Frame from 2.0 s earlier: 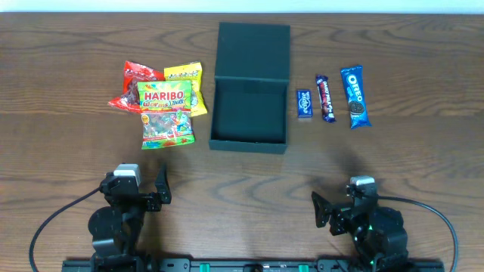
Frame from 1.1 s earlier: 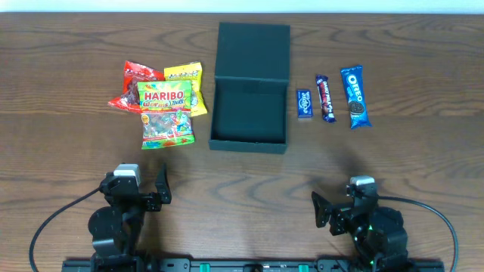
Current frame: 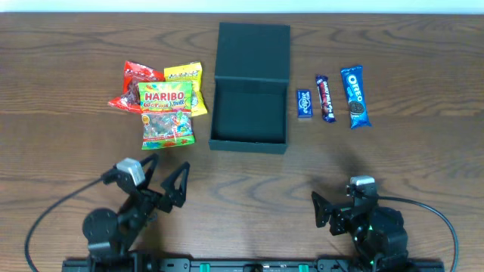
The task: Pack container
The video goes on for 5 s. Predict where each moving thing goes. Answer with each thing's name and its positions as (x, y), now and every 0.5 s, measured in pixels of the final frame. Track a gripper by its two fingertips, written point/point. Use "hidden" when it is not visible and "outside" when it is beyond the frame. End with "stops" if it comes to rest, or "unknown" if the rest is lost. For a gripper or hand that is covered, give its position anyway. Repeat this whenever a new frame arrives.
green Haribo bag: (166, 114) (166, 114) (167, 114) (168, 116) (169, 118) (169, 120) (167, 115) (168, 111) (237, 104) (252, 113) (248, 125)
left gripper: (157, 155)/(188, 162) (148, 105)/(176, 113) (151, 105)/(178, 115) (142, 119)/(179, 122) (144, 118)/(181, 121) (145, 118)/(184, 120) (156, 115)/(174, 116) (156, 112)/(173, 113) (227, 109)/(233, 117) (244, 115)/(245, 125) (241, 126)/(239, 136)

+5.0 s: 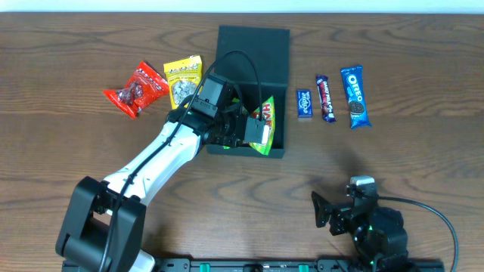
blue Oreo pack: (355, 97) (355, 97) (355, 97) (355, 97) (355, 97) (355, 97) (355, 97) (355, 97) (354, 96) (340, 91) (283, 72)
left gripper: (241, 126)/(239, 136) (240, 92)/(242, 119) (165, 85)/(201, 93) (133, 82)/(184, 84) (130, 84)/(183, 85) (129, 86)/(182, 87) (130, 89)/(183, 91) (130, 89)/(183, 91) (130, 89)/(183, 91) (129, 88)/(182, 89) (121, 82)/(175, 83)
right gripper: (313, 193)/(349, 186) (313, 193)/(349, 186) (313, 193)/(349, 186) (321, 177)/(356, 175) (333, 152)/(368, 157) (344, 126)/(381, 134) (349, 110)/(386, 113) (349, 111)/(378, 113) (351, 114)/(370, 114) (342, 109)/(355, 108) (300, 90)/(308, 83)

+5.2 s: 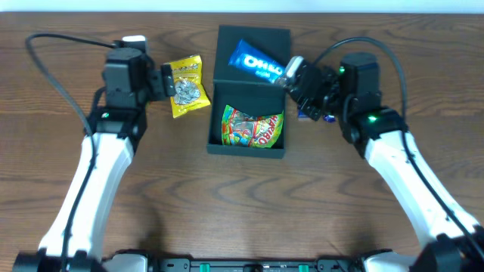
red candy bag: hidden (137, 89) (137, 89) (137, 89) (137, 89) (137, 89) (140, 85) (143, 70) (175, 68) (214, 70) (233, 81)
blue Oreo pack: (261, 64) (245, 90) (245, 99) (249, 103) stops
left gripper: (118, 80)/(172, 81) (108, 78)/(162, 78) (108, 79)/(162, 79) (110, 82)/(163, 82) (115, 88)/(163, 90) (120, 95)/(162, 97) (125, 97)/(146, 99) (127, 85)/(143, 87) (156, 83)/(168, 88) (191, 85)/(200, 92) (215, 97)/(224, 105)
right gripper: (283, 83)/(289, 73) (268, 101)/(271, 90) (265, 103)/(275, 87) (265, 100)/(286, 80) (275, 102)/(302, 88) (285, 105)/(317, 97) (287, 105)/(321, 98) (287, 105)/(321, 98) (297, 99)/(333, 95) (311, 92)/(348, 91) (316, 90)/(354, 91)

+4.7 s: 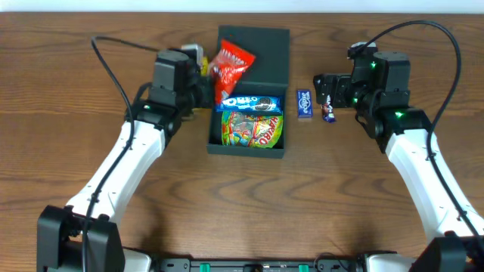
red candy bag: (229, 70) (235, 89) (240, 105) (236, 110) (234, 113) stops
left gripper: (206, 85)/(213, 94) (221, 104)/(231, 112) (233, 119)/(246, 127) (233, 119)/(247, 128) (230, 117)/(250, 129) (227, 115)/(254, 129) (229, 119)/(256, 133) (211, 109)/(240, 118) (187, 97)/(219, 98) (164, 85)/(198, 79) (174, 83)/(194, 81)

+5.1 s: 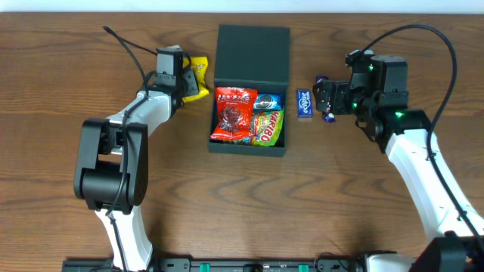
yellow candy bag: (191, 80) (186, 69) (246, 84) (264, 108) (271, 117) stops
left gripper: (175, 83)/(193, 81) (172, 74)/(187, 73) (228, 87)/(241, 91) (252, 111)/(264, 116) (262, 121)/(275, 126) (253, 113)/(277, 122) (257, 116)/(281, 126) (260, 117)/(283, 127) (261, 118)/(285, 127) (263, 118)/(286, 127) (228, 103)/(257, 110)
right gripper: (317, 96)/(355, 97) (317, 96)/(355, 97) (329, 94)/(367, 97) (338, 95)/(376, 100) (342, 95)/(380, 101) (342, 95)/(380, 101) (342, 95)/(380, 101) (342, 95)/(380, 101) (342, 95)/(380, 101) (342, 95)/(380, 101) (335, 98)/(372, 103)

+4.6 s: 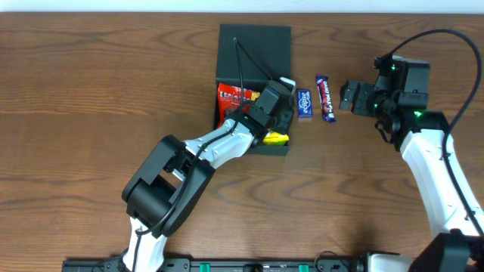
purple Dairy Milk bar: (325, 98) (325, 98) (325, 98) (325, 98) (327, 98) (326, 85) (303, 44) (260, 79) (250, 92) stops
left gripper: (263, 118)/(287, 127) (220, 99)/(250, 106) (176, 81)/(213, 84) (163, 76)/(203, 79) (163, 76)/(203, 79) (159, 76)/(199, 78) (138, 73)/(179, 74) (108, 73)/(152, 69) (109, 74)/(152, 71) stops
right gripper: (342, 95)/(380, 101) (333, 99)/(370, 103) (325, 103)/(361, 105) (324, 103)/(352, 104) (324, 107)/(340, 107) (323, 97)/(335, 96) (308, 62)/(317, 57) (274, 88)/(278, 79) (268, 92)/(278, 81) (283, 89)/(306, 81) (300, 97)/(331, 97)

